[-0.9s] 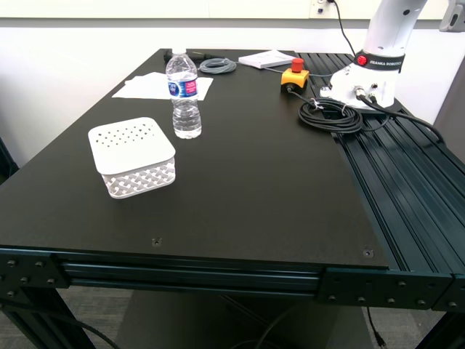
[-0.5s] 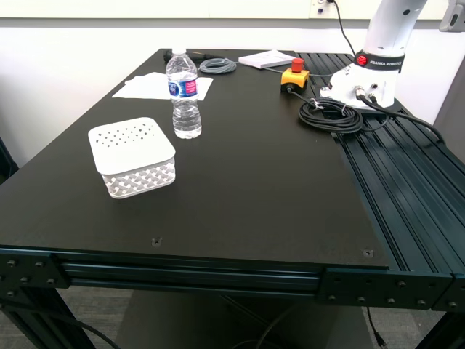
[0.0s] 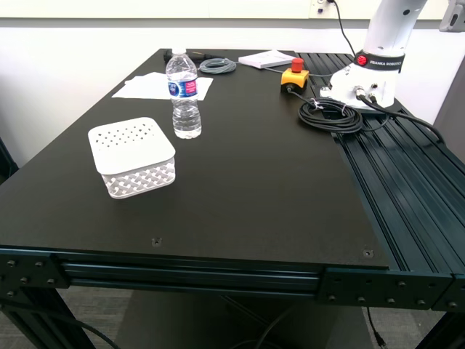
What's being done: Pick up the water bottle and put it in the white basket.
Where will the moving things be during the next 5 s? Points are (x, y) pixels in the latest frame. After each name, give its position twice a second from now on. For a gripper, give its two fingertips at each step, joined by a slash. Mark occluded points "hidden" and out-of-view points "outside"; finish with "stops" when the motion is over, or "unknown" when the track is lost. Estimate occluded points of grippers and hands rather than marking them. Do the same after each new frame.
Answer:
clear plastic water bottle: (184, 95) (184, 95) (184, 95) (184, 95) (188, 96) (194, 96) (175, 89) (151, 81) (126, 73) (113, 85) (100, 97)
black robot gripper: outside outside (126, 68)/(139, 57) (146, 67)/(164, 54) (153, 62)/(178, 52) (175, 71)/(200, 57) (159, 63)/(185, 49) (131, 50)/(161, 38) (104, 37)/(137, 27) (105, 46)/(136, 35) (106, 54)/(136, 43)

